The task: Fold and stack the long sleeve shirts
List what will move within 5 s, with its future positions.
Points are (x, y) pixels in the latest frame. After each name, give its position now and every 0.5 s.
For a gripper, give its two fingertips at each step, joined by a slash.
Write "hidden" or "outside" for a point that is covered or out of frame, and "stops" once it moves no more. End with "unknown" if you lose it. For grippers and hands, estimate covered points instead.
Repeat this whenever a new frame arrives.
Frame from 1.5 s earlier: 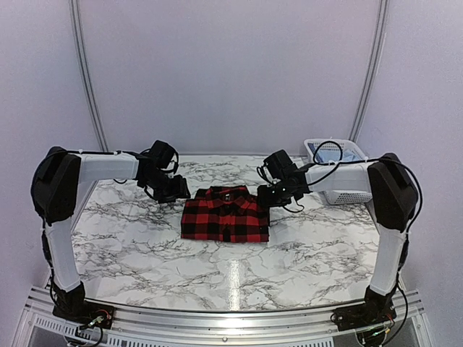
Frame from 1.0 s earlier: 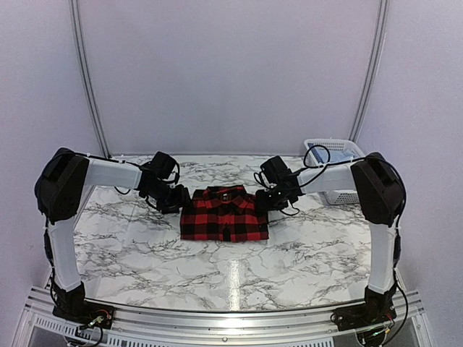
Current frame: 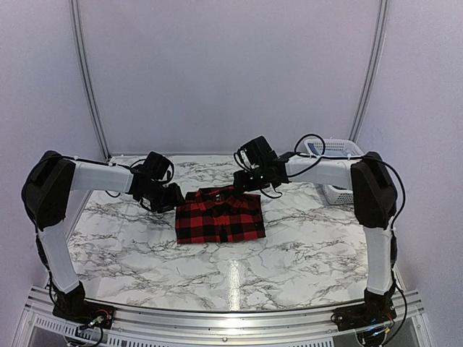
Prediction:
robot's left gripper: (174, 208)/(185, 203) (180, 207)/(185, 205) (184, 205)/(185, 205) (188, 197)/(188, 197) (194, 188)/(197, 187) (194, 190)/(200, 188) (195, 190)/(201, 189) (195, 190)/(200, 189) (194, 190)/(200, 189) (184, 191)/(197, 188) (182, 209)/(193, 205)
robot's right gripper: (235, 186)/(249, 183) (229, 194)/(241, 191) (235, 190)/(235, 190) (240, 179)/(240, 179) (240, 180)/(249, 179) (257, 185)/(266, 184) (259, 197)/(266, 198) (259, 201)/(263, 202) (266, 199)/(266, 199) (267, 206)/(269, 206) (261, 204)/(277, 205)

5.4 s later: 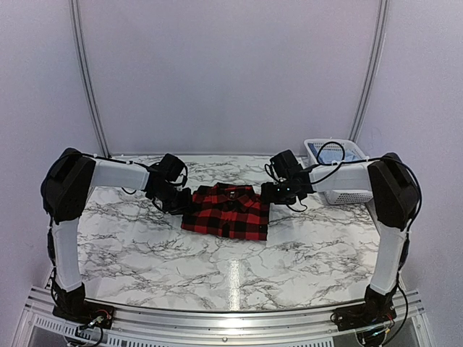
red and black plaid shirt: (226, 213) (196, 221) (166, 229) (150, 229) (145, 228) (145, 228) (145, 228) (130, 230) (114, 235) (103, 239) (103, 240)
robot's left gripper: (189, 213)/(194, 211) (186, 213)/(186, 213) (133, 235)/(133, 235) (103, 234)/(109, 232) (121, 207)/(145, 202) (170, 220)/(194, 216) (172, 229)/(195, 224) (156, 230)/(177, 222) (136, 235)/(156, 224) (124, 241)/(145, 232) (133, 218)/(158, 211)
robot's right gripper: (261, 198)/(277, 199) (262, 199)/(278, 199) (259, 201)/(276, 201) (255, 204)/(272, 204) (254, 200)/(272, 199) (257, 193)/(280, 192) (263, 186)/(288, 186) (265, 183)/(290, 182) stops

